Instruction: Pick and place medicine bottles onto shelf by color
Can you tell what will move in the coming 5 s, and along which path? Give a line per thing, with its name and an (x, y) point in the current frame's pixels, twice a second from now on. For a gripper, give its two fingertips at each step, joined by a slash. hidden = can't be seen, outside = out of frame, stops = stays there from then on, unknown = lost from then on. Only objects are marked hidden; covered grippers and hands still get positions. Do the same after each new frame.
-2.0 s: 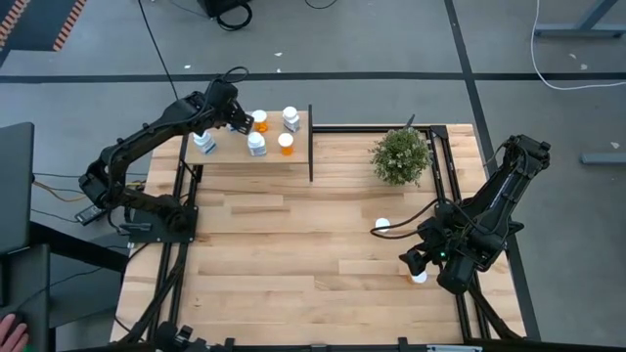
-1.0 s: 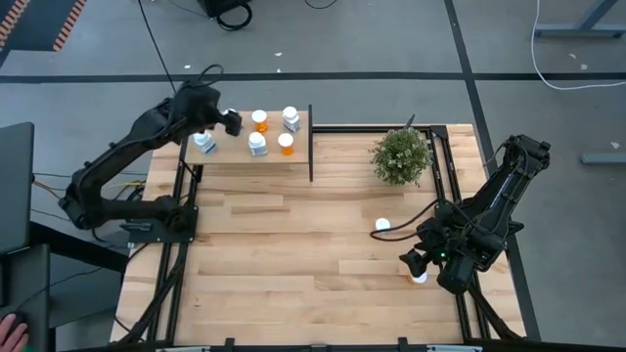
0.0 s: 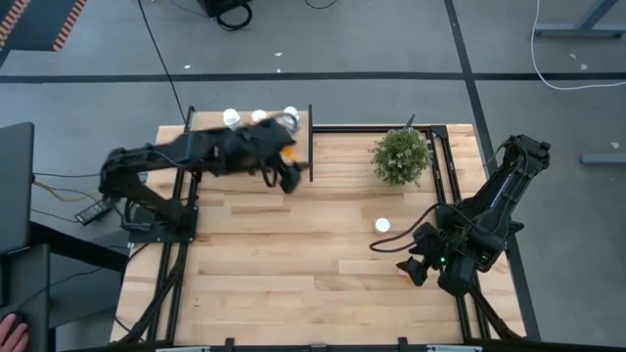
orange pill bottle with white cap: (381, 226) (381, 226) (381, 226) (381, 226) (381, 226) (381, 226) (381, 226) (381, 226) (381, 226) (379, 228) (368, 229)
robot's left gripper: (296, 143)/(310, 164) (340, 196)/(350, 220) (365, 212)/(375, 235) (376, 210)/(384, 233) (380, 216)/(384, 240) (381, 210)/(386, 233) (382, 213)/(386, 235) (383, 214)/(387, 233) (384, 219)/(386, 234) (382, 221)/(384, 235) (370, 220)/(372, 235)
robot's right gripper: (397, 265)/(409, 252) (400, 261)/(410, 245) (406, 257)/(417, 240) (409, 260)/(421, 245) (409, 259)/(421, 247) (408, 258)/(422, 247) (408, 258)/(422, 247) (408, 258)/(422, 247) (408, 258)/(422, 247) (408, 257)/(421, 246) (407, 253)/(420, 241)

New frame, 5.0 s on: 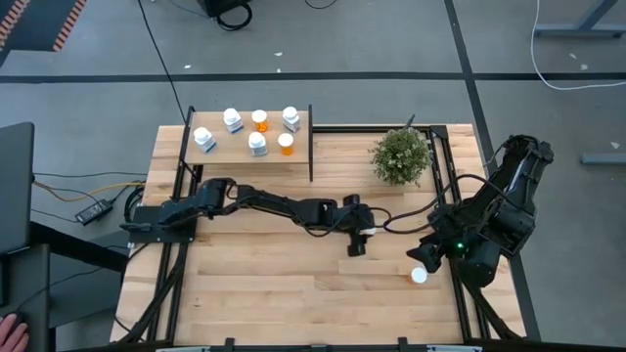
orange pill bottle with white cap: (368, 229) (362, 219) (335, 173) (291, 136) (250, 123) (231, 136) (231, 140) (230, 140) hidden hidden (230, 144)
robot's left gripper: (370, 220)/(372, 235) (365, 208)/(367, 224) (337, 162)/(342, 178) (289, 127)/(298, 140) (240, 113)/(253, 124) (222, 131)/(236, 138) (223, 135)/(236, 139) (219, 133)/(233, 138) (220, 134)/(234, 138) (223, 136)/(238, 140) (222, 125)/(238, 131)
robot's right gripper: (407, 253)/(420, 241) (405, 248)/(418, 235) (403, 241)/(415, 227) stops

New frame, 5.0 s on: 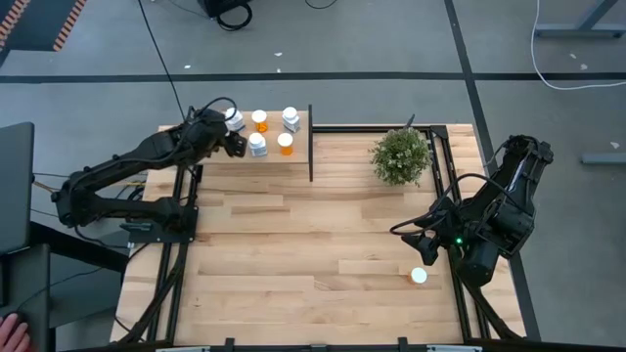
robot's left gripper: (222, 125)/(238, 131) (207, 136)/(215, 139) (198, 144)/(198, 144) (203, 150)/(203, 150) (204, 148)/(204, 148) (206, 140)/(206, 140) (206, 139)/(206, 139) (207, 139)/(207, 139) (209, 140)/(209, 140) (206, 134)/(206, 134) (205, 131)/(205, 131)

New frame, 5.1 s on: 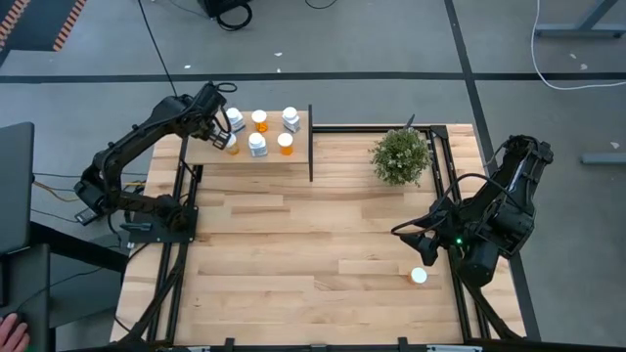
robot's left gripper: (204, 130)/(204, 130) (204, 129)/(205, 129) (207, 125)/(207, 125) (278, 162)/(278, 162) (303, 193)/(303, 195) (298, 195)/(306, 208) (292, 196)/(300, 211) (288, 197)/(296, 212) (279, 193)/(287, 208) (275, 191)/(283, 206) (269, 186)/(277, 201)
robot's right gripper: (400, 237)/(412, 223) (400, 237)/(412, 223) (400, 237)/(412, 223) (404, 249)/(416, 235) (417, 276)/(433, 259) (409, 282)/(425, 268) (410, 283)/(426, 271) (411, 282)/(425, 273) (413, 281)/(424, 274) (392, 278)/(403, 271) (346, 258)/(354, 247)

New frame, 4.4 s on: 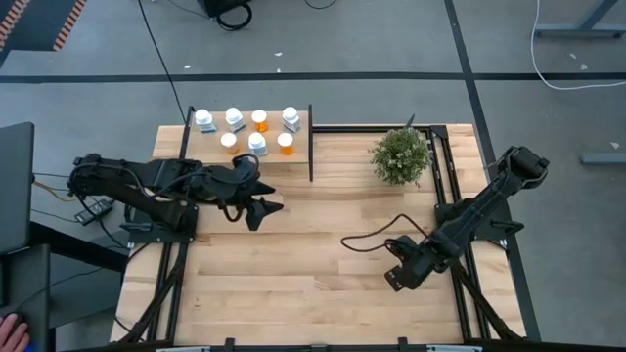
robot's left gripper: (275, 191)/(283, 206) (271, 188)/(279, 204) (250, 172)/(257, 187) (240, 166)/(246, 182) (239, 165)/(246, 182) (238, 162)/(245, 179) (238, 161)/(245, 178) (238, 161)/(245, 178) (241, 167)/(248, 185) (280, 198)/(285, 218) (305, 206)/(311, 228)
robot's right gripper: (397, 281)/(409, 274) (356, 261)/(365, 252) (315, 239)/(323, 228) (297, 232)/(305, 221) (297, 229)/(305, 218) (301, 230)/(308, 218) (301, 228)/(308, 216) (307, 230)/(314, 219) (303, 225)/(313, 208) (335, 181)/(347, 161) (356, 169)/(370, 150)

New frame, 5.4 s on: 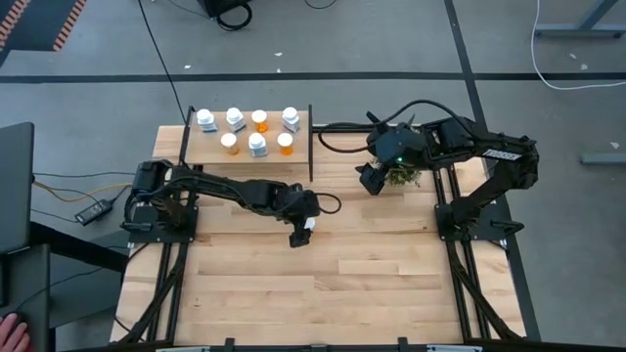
orange pill bottle with white cap: (308, 224) (308, 224) hidden hidden hidden (285, 209) (275, 204) (260, 195) (244, 186) (232, 178) (222, 170)
robot's left gripper: (309, 210)/(312, 232) (311, 212)/(310, 234) (310, 214)/(309, 236) (311, 217)/(310, 233) (311, 217)/(312, 231) (298, 210)/(300, 224) (268, 193)/(272, 208) (247, 179)/(253, 192) (239, 176)/(246, 188) (237, 176)/(244, 189) (220, 169)/(230, 179)
robot's right gripper: (356, 169)/(371, 150) (358, 168)/(374, 150) (360, 169)/(376, 151) (360, 169)/(377, 151) (361, 168)/(377, 150) (367, 167)/(384, 149) (369, 165)/(386, 147) (370, 183)/(386, 164) (368, 186)/(388, 172) (367, 187)/(388, 176) (368, 183)/(387, 169)

